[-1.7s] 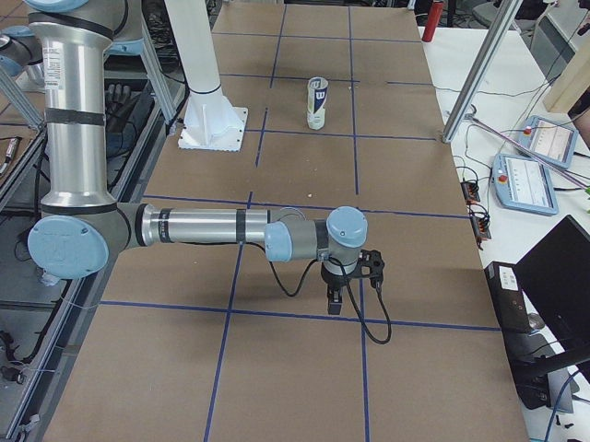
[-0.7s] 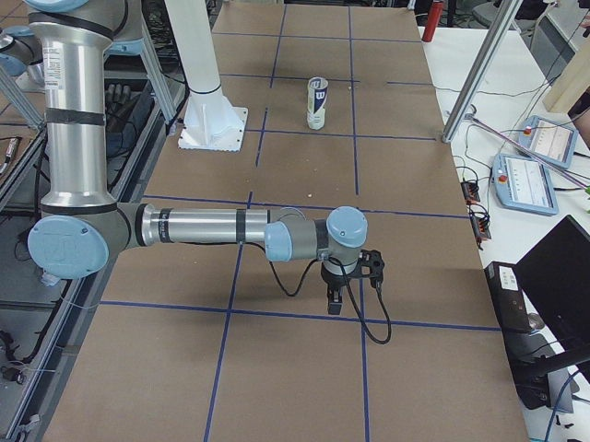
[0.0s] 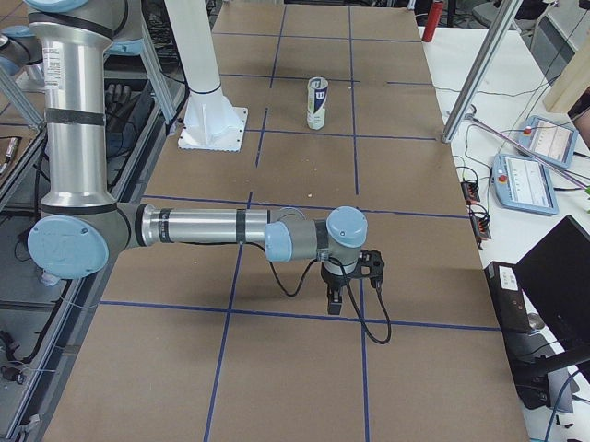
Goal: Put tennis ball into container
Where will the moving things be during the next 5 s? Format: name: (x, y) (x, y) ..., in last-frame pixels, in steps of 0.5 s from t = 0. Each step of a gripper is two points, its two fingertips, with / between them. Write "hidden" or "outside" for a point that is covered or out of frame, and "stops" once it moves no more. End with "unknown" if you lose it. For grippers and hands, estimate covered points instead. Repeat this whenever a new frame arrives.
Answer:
robot's left gripper: outside (332, 19)/(330, 24) (330, 54)/(333, 60) (321, 70)/(326, 80) (315, 77)/(320, 87) (312, 79)/(317, 89) (311, 83)/(315, 93) (311, 85)/(315, 95) (312, 86)/(315, 93) (316, 64)/(322, 68) (314, 64)/(322, 66)

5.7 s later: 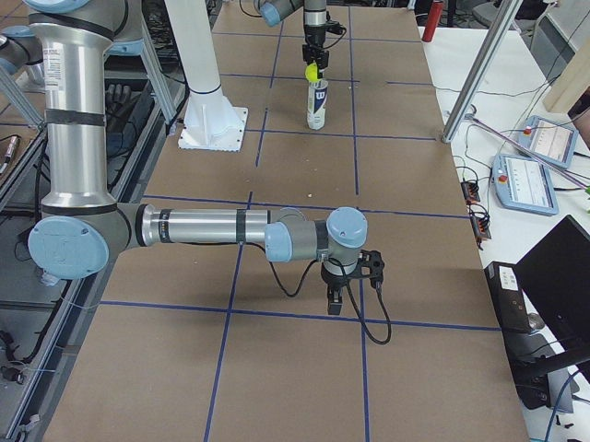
yellow tennis ball: (313, 73) (318, 73) (318, 80) (317, 88) stops
robot's left gripper: (309, 77)/(318, 81) (313, 77)/(322, 81) (315, 78)/(323, 82) (313, 74)/(325, 80) (325, 59)/(334, 64) (339, 16)/(339, 24) outside outside outside stops

